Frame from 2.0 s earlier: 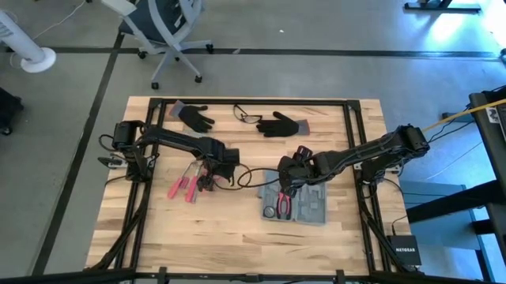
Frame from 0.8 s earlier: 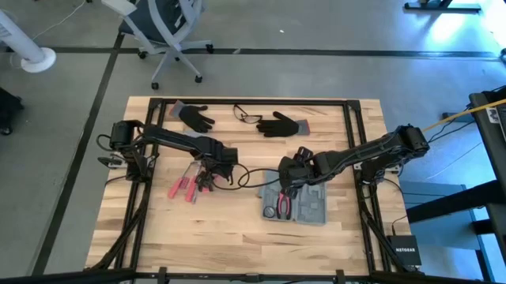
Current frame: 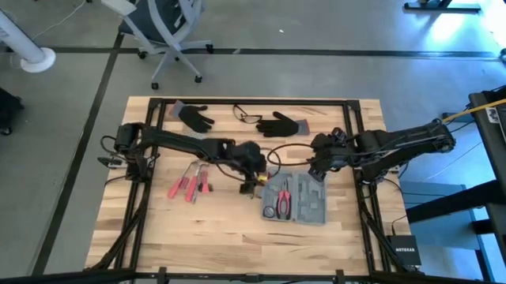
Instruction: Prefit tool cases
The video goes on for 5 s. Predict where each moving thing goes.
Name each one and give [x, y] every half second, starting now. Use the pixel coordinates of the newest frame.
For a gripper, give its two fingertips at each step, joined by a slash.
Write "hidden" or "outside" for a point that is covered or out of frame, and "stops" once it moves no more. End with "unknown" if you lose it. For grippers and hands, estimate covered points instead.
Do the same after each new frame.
pink tape measure: [258, 177] [276, 182] [274, 179] [276, 181] [275, 181] [270, 177] stops
robot's left gripper: [266, 172]/[264, 185] [282, 177]/[281, 189] [270, 170]/[270, 182] [275, 174]/[274, 186] [273, 173]/[272, 186] [266, 171]/[266, 184] [268, 171]/[268, 184] [268, 174]/[267, 189] [272, 161]/[269, 179] [268, 163]/[270, 181] [273, 173]/[269, 191]
robot's right gripper: [308, 160]/[317, 147] [310, 161]/[318, 148] [310, 161]/[318, 148] [309, 161]/[318, 148] [309, 161]/[317, 148] [309, 161]/[317, 148] [309, 161]/[317, 148] [309, 161]/[317, 148] [309, 161]/[317, 148] [309, 177]/[309, 176] [303, 196]/[303, 196]

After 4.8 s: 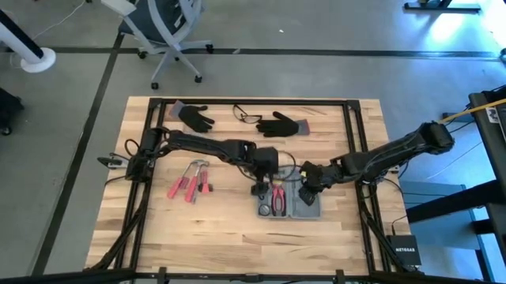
grey tool case: [289, 194] [289, 194] [288, 194] [286, 193] [284, 192] [283, 190] [282, 189] stops
pink tape measure: [268, 178] hidden hidden hidden hidden [258, 174] stops
pink-handled pliers: [278, 197] [278, 197] [278, 197] [277, 197] [275, 196] [273, 195] [272, 194] [271, 193] stops
black tape roll: [264, 210] [264, 210] [264, 210] [263, 209] [261, 208] [260, 208] [258, 207] [256, 205] stops
robot's left gripper: [270, 170]/[269, 189] [276, 174]/[275, 183] [273, 180]/[273, 180] [271, 176]/[271, 176] [265, 164]/[265, 164] [251, 170]/[251, 170] [250, 171]/[250, 171] [259, 180]/[259, 180] [256, 176]/[256, 176] [265, 169]/[265, 169] [260, 177]/[260, 177]
robot's right gripper: [300, 191]/[300, 191] [306, 203]/[306, 203] [302, 202]/[302, 202] [297, 208]/[297, 208] stops

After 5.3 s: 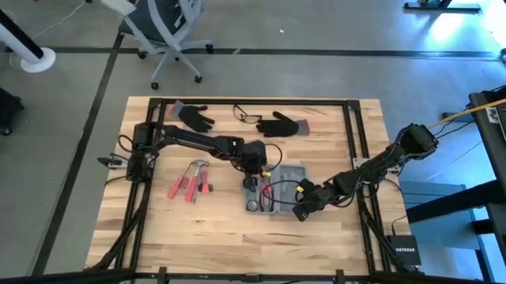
robot's left gripper: [259, 170]/[259, 170] [233, 169]/[233, 169] [212, 176]/[212, 176] [199, 169]/[201, 171] [200, 176]/[205, 182] [210, 181]/[209, 193] [206, 182]/[208, 195] [210, 187]/[213, 200] [217, 189]/[219, 201] [206, 188]/[212, 196] [203, 188]/[203, 188]
robot's right gripper: [297, 209]/[297, 209] [295, 206]/[295, 206] [295, 207]/[295, 207] [295, 207]/[295, 207] [295, 208]/[295, 208] [296, 209]/[296, 209] [296, 209]/[296, 209] [296, 209]/[296, 209] [295, 215]/[295, 215] [283, 203]/[283, 203] [279, 193]/[279, 193]

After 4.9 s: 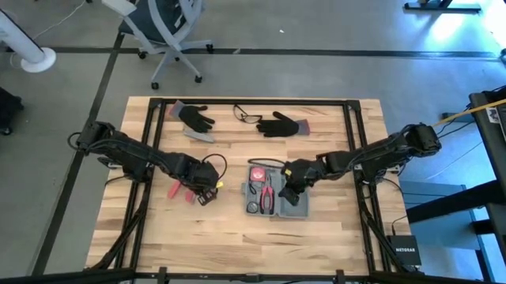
hex key set in pink holder: [203, 196] [202, 201] [196, 204] hidden hidden hidden hidden hidden hidden hidden [192, 205]
robot's left gripper: [204, 188]/[204, 188] [204, 192]/[204, 192] [198, 189]/[198, 189] [199, 192]/[199, 192] [198, 201]/[198, 201] [198, 198]/[198, 198] [205, 200]/[205, 200] [210, 197]/[210, 197] [192, 193]/[193, 194] [187, 199]/[191, 204] [184, 203]/[184, 204]
robot's right gripper: [280, 195]/[280, 195] [279, 191]/[279, 191] [278, 190]/[278, 190] [278, 191]/[278, 191] [277, 190]/[277, 190] [277, 189]/[277, 189] [277, 188]/[277, 188] [274, 189]/[274, 189] [272, 188]/[272, 188] [262, 196]/[262, 196] [235, 196]/[235, 196]

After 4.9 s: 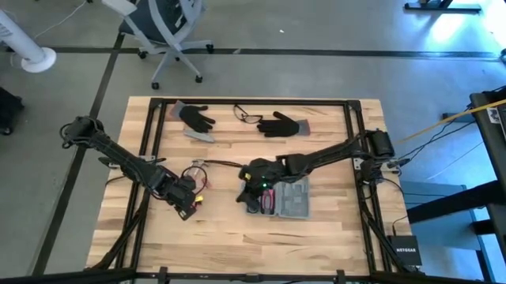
hex key set in pink holder: [192, 204] [193, 205] [195, 206] [198, 209] [202, 210] [206, 212] [211, 213] [221, 210] [223, 210] stops
robot's left gripper: [184, 204]/[186, 206] [186, 204]/[186, 204] [189, 202]/[189, 202] [194, 210]/[194, 210] [200, 216]/[200, 216] [201, 215]/[201, 215] [206, 214]/[206, 214] [218, 210]/[218, 210] stops
robot's right gripper: [238, 201]/[238, 201] [236, 201]/[236, 201] [239, 206]/[239, 206] [242, 211]/[242, 211] [240, 207]/[240, 207] [228, 206]/[230, 206] [226, 209]/[231, 206] [231, 208]/[235, 204] [229, 209]/[234, 206] [227, 209]/[232, 206] [265, 232]/[265, 231]

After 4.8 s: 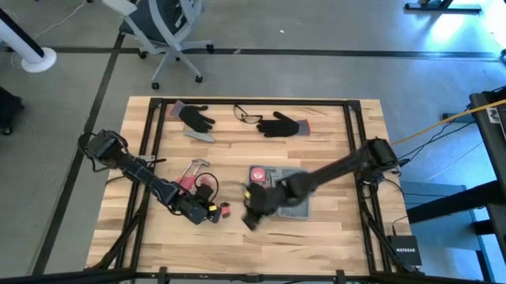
grey tool case: [277, 192] [276, 189] [277, 178] [278, 171] stops
pink tape measure: [258, 174] [258, 170] [263, 157] [266, 150] stops
hex key set in pink holder: [225, 210] [226, 210] [227, 210] [231, 209] [235, 210] stops
pink-handled pliers: [267, 196] [267, 192] [267, 179] [268, 171] stops
black tape roll: hidden [249, 200] [250, 186] [251, 177] [251, 177] [251, 177] [251, 177] [251, 177] hidden hidden hidden
robot's left gripper: [218, 212]/[218, 212] [221, 212]/[221, 212] [222, 212]/[222, 212] [224, 209]/[224, 209] [231, 213]/[231, 213] [227, 216]/[227, 216] [238, 223]/[238, 223] [227, 220]/[227, 220] [235, 216]/[235, 216] [231, 220]/[231, 220] [229, 221]/[229, 221]
robot's right gripper: [244, 218]/[248, 214] [268, 223]/[268, 223] [258, 192]/[258, 192] [249, 211]/[249, 211] [247, 212]/[247, 212] [250, 207]/[251, 207] [251, 210]/[251, 210] [249, 208]/[250, 207] [242, 213]/[248, 207] stops

